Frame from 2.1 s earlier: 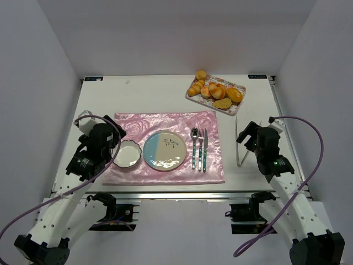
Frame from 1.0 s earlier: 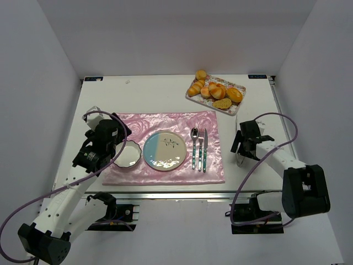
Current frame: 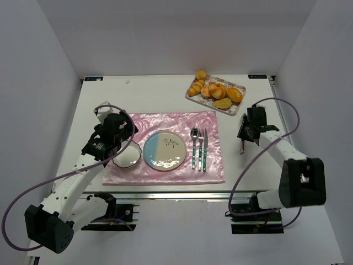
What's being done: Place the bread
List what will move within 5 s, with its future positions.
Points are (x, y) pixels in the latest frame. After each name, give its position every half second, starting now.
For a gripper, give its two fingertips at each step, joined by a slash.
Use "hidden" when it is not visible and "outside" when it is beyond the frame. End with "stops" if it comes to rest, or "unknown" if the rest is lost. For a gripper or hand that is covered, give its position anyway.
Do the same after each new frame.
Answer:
metal tongs: (243, 132) (238, 106) (238, 99) (237, 98) (224, 106) (192, 124) (173, 158) (178, 150) (215, 105) (223, 91) (225, 88)
ring-shaped bagel: (234, 95) (234, 95) (234, 95) (233, 94) (216, 98) (176, 108) (154, 147) stops
robot's left gripper: (116, 134)/(133, 125) (119, 134)/(136, 126) (121, 131)/(138, 123) (123, 131)/(140, 124) (123, 130)/(140, 123) (115, 132)/(131, 122) (111, 138)/(127, 127) (111, 138)/(127, 127) (117, 135)/(133, 126) (120, 133)/(137, 125) (120, 133)/(137, 125)
robot's right gripper: (240, 135)/(245, 136) (235, 108)/(242, 107) (238, 104)/(246, 101) (239, 105)/(247, 101) (241, 100)/(245, 99) (192, 125)/(196, 122) (172, 164)/(179, 155) (175, 151)/(184, 141) (217, 106)/(229, 102) (219, 96)/(230, 90) (223, 98)/(229, 96)

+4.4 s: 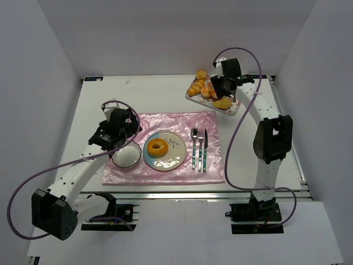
metal tongs: (223, 92) (225, 89) (227, 86) (206, 116) (184, 148) (181, 148) (206, 124) (227, 107) (225, 98) (220, 95) (222, 101)
large twisted bread: (217, 91) (219, 88) (221, 85) (197, 114) (172, 147) (169, 149) stops
robot's right gripper: (220, 94)/(231, 89) (222, 98)/(229, 95) (226, 92)/(230, 91) (209, 105)/(213, 103) (183, 155)/(188, 150) (178, 157)/(187, 149) (195, 126)/(205, 122) (234, 109)/(243, 110) (221, 98)/(231, 97) (215, 101)/(221, 100) (222, 104)/(227, 103)

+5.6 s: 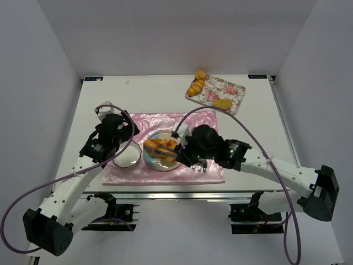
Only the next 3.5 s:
metal tongs: (174, 155) (173, 162) (172, 162) (173, 161) (175, 142) (241, 128) (240, 141) (240, 141)
small round bun: (150, 146) (153, 156) (152, 156) stops
robot's left gripper: (119, 134)/(135, 125) (116, 135)/(133, 126) (116, 135)/(133, 126) (116, 135)/(133, 126) (116, 135)/(133, 126) (117, 134)/(133, 126) (123, 131)/(140, 123) (122, 122)/(139, 114)
robot's right gripper: (176, 158)/(179, 152) (173, 168)/(176, 162) (172, 169)/(178, 158) (172, 168)/(177, 159) (171, 150)/(177, 143) (238, 132)/(247, 134) (234, 142)/(249, 146) (235, 123)/(251, 127)

